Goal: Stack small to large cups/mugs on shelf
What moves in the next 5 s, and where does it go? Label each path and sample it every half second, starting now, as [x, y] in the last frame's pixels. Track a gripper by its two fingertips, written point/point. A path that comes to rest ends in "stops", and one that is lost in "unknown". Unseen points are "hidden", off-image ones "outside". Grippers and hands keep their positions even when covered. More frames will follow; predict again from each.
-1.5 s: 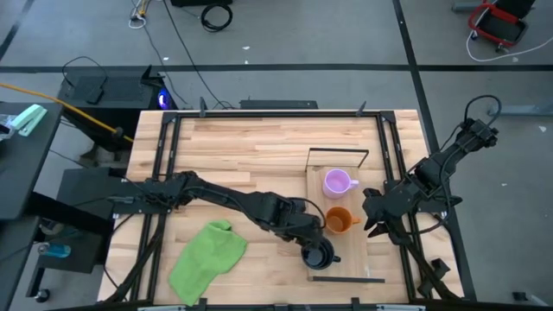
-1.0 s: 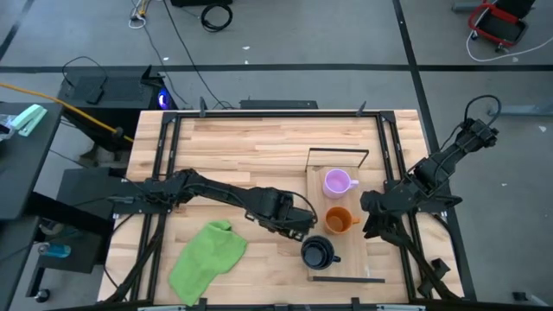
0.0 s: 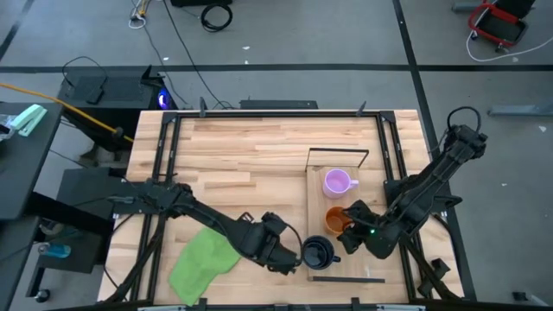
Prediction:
robot's left gripper: [265, 237]/[267, 239] [275, 240]/[277, 242] [285, 236]/[286, 238] [275, 247]/[276, 248] [272, 241]/[272, 242] [246, 245]/[247, 246] [265, 255]/[265, 255] [291, 257]/[291, 257] [302, 254]/[302, 254] [305, 255]/[305, 255] [307, 254]/[307, 255]
robot's right gripper: [338, 238]/[342, 235] [335, 246]/[339, 244] [333, 250]/[337, 248] [337, 254]/[340, 252] [340, 254]/[343, 251] [349, 250]/[351, 246] stops

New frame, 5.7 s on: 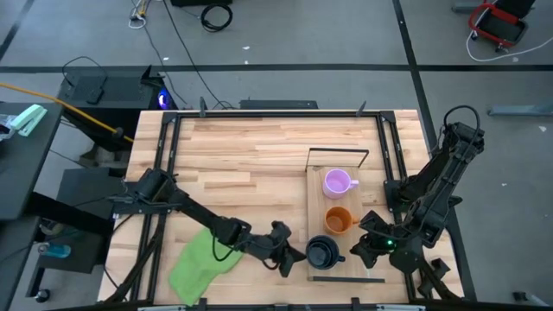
dark blue mug: [323, 252] [323, 252] [323, 252] [323, 252] [323, 252] [323, 252] [323, 252] [323, 253] [324, 253] [329, 254] [338, 258]
robot's right gripper: [351, 251]/[354, 248] [350, 256]/[351, 252] [346, 249]/[349, 247] [342, 250]/[347, 247] [337, 249]/[343, 246] [334, 249]/[341, 246] [330, 247]/[336, 244] [332, 247]/[334, 246] [333, 247]/[334, 246] [337, 245]/[338, 244] [345, 252]/[347, 251]

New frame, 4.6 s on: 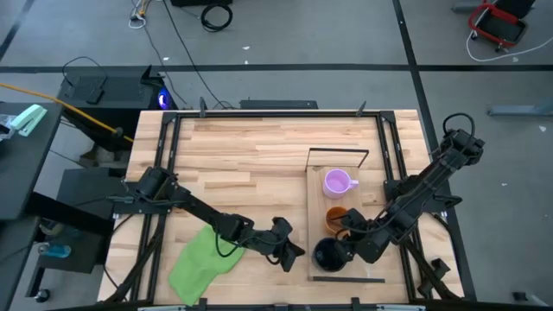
dark blue mug: [331, 255] [340, 259] stops
robot's left gripper: [305, 252]/[305, 252] [305, 252]/[305, 253] [305, 252]/[305, 253] [305, 252]/[305, 253] [305, 252]/[305, 253] [305, 252]/[305, 253] [305, 252]/[305, 253] [311, 247]/[312, 248] [310, 202]/[310, 203] [286, 174]/[286, 175] [264, 231]/[263, 232]
robot's right gripper: [340, 247]/[341, 246] [347, 252]/[349, 250] [350, 250]/[352, 249] [350, 250]/[352, 248] [349, 250]/[353, 247] [352, 245]/[355, 243] [361, 237]/[363, 235] [367, 224]/[367, 221] [380, 220]/[379, 217] [395, 206]/[392, 205] [416, 220]/[408, 216]

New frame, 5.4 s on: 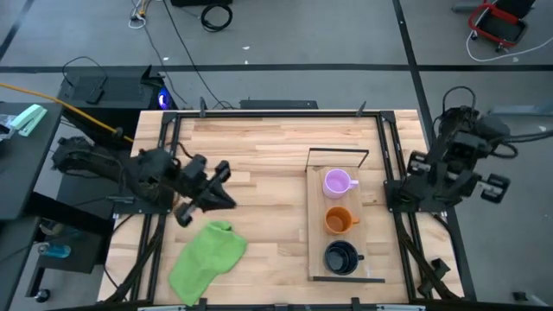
robot's left gripper: [238, 206]/[236, 208] [226, 179]/[225, 180] [227, 148]/[227, 149] [219, 160]/[218, 161] [212, 156]/[210, 158] [176, 156]/[175, 157] [174, 158]/[173, 159] [175, 160]/[174, 162] [187, 159]/[186, 160] [198, 148]/[197, 150] [197, 146]/[198, 148]
robot's right gripper: [445, 200]/[436, 196] [457, 168]/[449, 165] [448, 172]/[441, 168] [436, 194]/[429, 190] [427, 204]/[420, 200] [427, 204]/[420, 200] [429, 205]/[422, 201] [429, 206]/[422, 202] [425, 210]/[419, 206] [399, 202]/[394, 198] [376, 177]/[374, 171]

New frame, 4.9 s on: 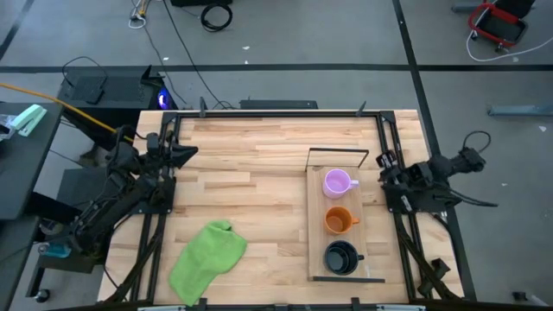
robot's left gripper: [198, 148]/[198, 149] [197, 139]/[197, 140] [201, 137]/[201, 138] stops
robot's right gripper: [380, 186]/[377, 180] [364, 169]/[363, 164] [363, 170]/[362, 165] [359, 165]/[358, 160] [355, 169]/[354, 164] [349, 174]/[349, 169] stops

